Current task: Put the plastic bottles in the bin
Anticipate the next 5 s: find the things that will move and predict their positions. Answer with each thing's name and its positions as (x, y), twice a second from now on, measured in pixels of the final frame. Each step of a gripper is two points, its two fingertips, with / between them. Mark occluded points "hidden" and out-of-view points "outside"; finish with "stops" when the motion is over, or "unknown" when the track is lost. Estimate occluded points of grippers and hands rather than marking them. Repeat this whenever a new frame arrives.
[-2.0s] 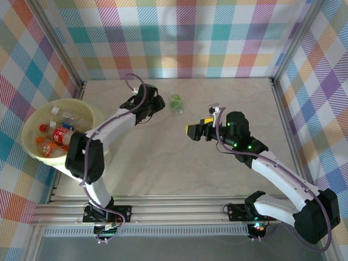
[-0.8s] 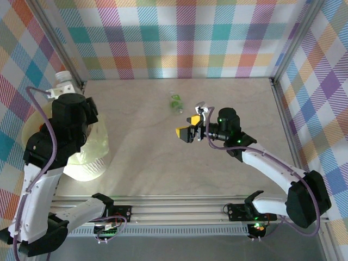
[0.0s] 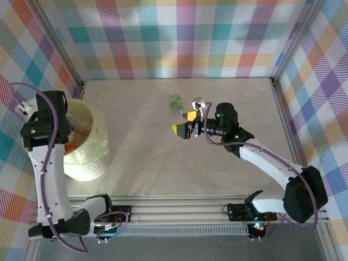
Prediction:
clear bottle with green label: (176, 103) (176, 103) (176, 103) (176, 103) (176, 103) (176, 103) (176, 103) (176, 103) (176, 103) (180, 106) (179, 110)
robot's left gripper: (36, 133)/(50, 125) (33, 147)/(48, 135) (37, 146)/(55, 132) (55, 136)/(67, 126) (65, 128)/(76, 118) (91, 112)/(100, 100) (128, 107)/(142, 97) (133, 113)/(149, 103) (132, 115)/(148, 105) (138, 117)/(154, 107) (154, 117)/(170, 109)
robot's right gripper: (173, 126)/(183, 116) (173, 125)/(182, 116) (172, 126)/(182, 116) (172, 127)/(181, 117) (172, 126)/(182, 117) (175, 121)/(189, 116) (177, 115)/(194, 114) (171, 109)/(188, 108) (172, 109)/(185, 107) (178, 115)/(187, 113) (181, 120)/(189, 118)

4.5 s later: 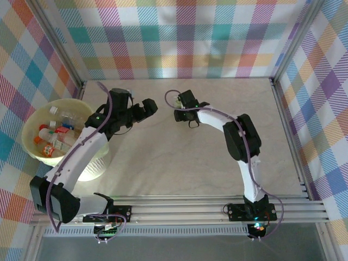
clear bottle with green label: (180, 106) (179, 110) (178, 114) (177, 114) (171, 116) (152, 114) hidden hidden (70, 120) (73, 124) (73, 125)
robot's left gripper: (139, 117)/(155, 107) (154, 117)/(171, 109) (162, 115)/(179, 107) (172, 109)/(180, 104) (169, 112)/(177, 107) (147, 107)/(156, 103) (95, 97)/(108, 93) (51, 106)/(64, 97) (54, 121)/(60, 110) (54, 126)/(62, 106) (53, 118)/(62, 97)
robot's right gripper: (178, 115)/(187, 113) (181, 121)/(189, 119) (179, 125)/(186, 123) (176, 124)/(182, 122) (173, 124)/(184, 121) (179, 122)/(194, 117) (183, 120)/(199, 115) (183, 120)/(200, 115) (184, 121)/(201, 116) (182, 119)/(199, 115) (183, 117)/(200, 114)

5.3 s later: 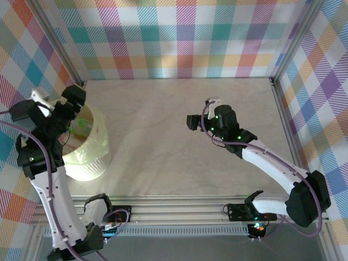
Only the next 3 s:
robot's left gripper: (72, 106)/(82, 89) (126, 100)/(143, 93) (128, 109)/(148, 109) (117, 120)/(137, 119) (113, 124)/(132, 122) (111, 125)/(129, 123) (110, 130)/(128, 128)
robot's right gripper: (189, 116)/(208, 113) (213, 117)/(233, 116) (238, 126)/(258, 130) (229, 126)/(247, 126) stops

